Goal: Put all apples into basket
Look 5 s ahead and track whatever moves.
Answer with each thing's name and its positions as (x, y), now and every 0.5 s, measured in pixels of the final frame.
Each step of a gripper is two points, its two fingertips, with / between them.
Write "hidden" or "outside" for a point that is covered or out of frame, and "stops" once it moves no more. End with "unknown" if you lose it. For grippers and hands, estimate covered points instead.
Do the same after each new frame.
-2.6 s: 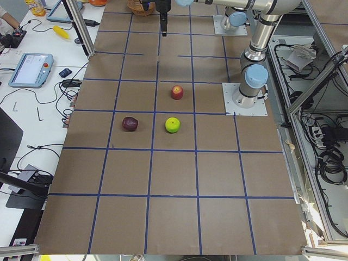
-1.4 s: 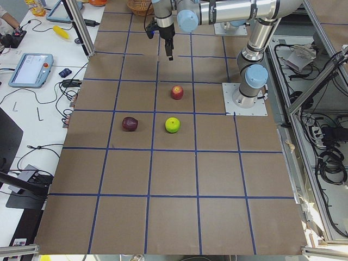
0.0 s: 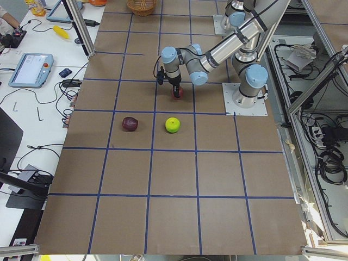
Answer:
red apple: (177, 92) (172, 78) (167, 67) (166, 62) (165, 56) (164, 52) stops
robot's left gripper: (178, 98)/(178, 88) (174, 89)/(174, 80) (169, 66)/(168, 58) (169, 57)/(167, 49) (167, 56)/(164, 48) (164, 54)/(161, 44) (161, 60)/(158, 49) (161, 82)/(161, 72) (167, 108)/(169, 97) (169, 123)/(172, 111) (172, 130)/(174, 117)
robot's right gripper: outside outside outside outside outside outside outside (162, 15)/(164, 8) (160, 37)/(162, 30) (161, 49)/(162, 41) (162, 53)/(163, 45)

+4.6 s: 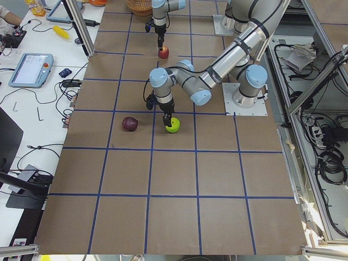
red apple: (164, 52) (164, 52) (163, 51) (159, 40) (152, 14) hidden hidden hidden hidden hidden hidden
green apple: (172, 125) (172, 125) (172, 123) (168, 105) (167, 81) (165, 62) (165, 53) (164, 52) hidden hidden hidden
robot's left gripper: (170, 126)/(173, 113) (172, 130)/(175, 118) (171, 131)/(174, 120) (167, 116)/(169, 106) (167, 88)/(167, 78) (167, 66)/(164, 57) (167, 58)/(164, 49) (167, 56)/(164, 46) (161, 52)/(158, 42) (146, 59)/(146, 48) (135, 90)/(134, 78)
robot's right gripper: (161, 50)/(163, 42) (162, 54)/(164, 46) (163, 57)/(164, 49) (160, 52)/(161, 45) (149, 18)/(151, 12) outside outside outside outside outside (148, 3)/outside

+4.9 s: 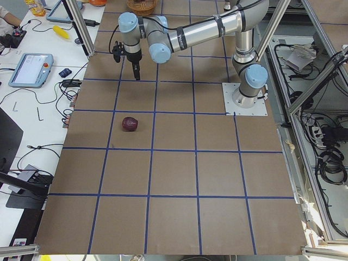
green apple: hidden hidden (164, 52) (164, 52) (164, 52) (162, 46) (157, 31) hidden hidden (146, 1) (146, 1)
dark red apple: (130, 124) (130, 124) (130, 124) (130, 124) (130, 124) (130, 124) (130, 123) (133, 110) (138, 90) (145, 67) (156, 53)
robot's left gripper: (137, 85)/(136, 72) (131, 112)/(133, 99) (126, 126)/(131, 114) (128, 131)/(133, 119) (128, 130)/(132, 117) (129, 128)/(132, 115) (128, 127)/(131, 116) (131, 118)/(134, 107) (138, 95)/(139, 85) (148, 68)/(145, 59) (160, 53)/(156, 46)
robot's right gripper: outside (154, 23)/(155, 16) (160, 46)/(162, 38) (162, 52)/(163, 43) (162, 54)/(163, 45) (162, 57)/(163, 49) (155, 44)/(157, 37) (147, 8)/(150, 1) outside (144, 1)/outside (144, 2)/outside

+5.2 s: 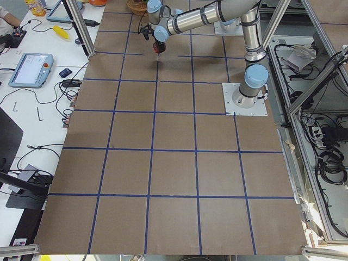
dark red apple: (159, 47) (163, 56) (163, 56) (163, 56) (163, 56) (163, 56) (163, 56) (162, 54) (159, 43) (155, 31) (151, 19)
robot's left gripper: (162, 53)/(158, 46) (161, 52)/(157, 43) (164, 40)/(161, 31) (169, 32)/(168, 22) (169, 36)/(170, 26) stops
robot's right gripper: (144, 1)/outside outside outside (151, 17)/(150, 9) (157, 35)/(154, 27) (160, 48)/(158, 41) (163, 54)/(161, 47) (162, 60)/(160, 54) (162, 59)/(160, 54) (152, 31)/(152, 25) (143, 1)/outside

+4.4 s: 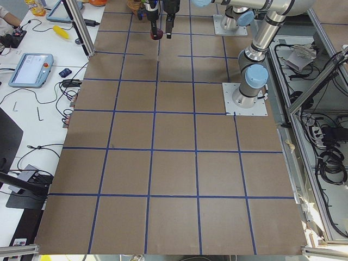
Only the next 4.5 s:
dark red apple: (157, 34) (152, 22) (148, 10) (145, 2) stops
robot's right gripper: (156, 42)/(156, 36) (144, 6)/(145, 0) outside (144, 4)/outside (143, 6)/(143, 0) outside outside outside outside outside

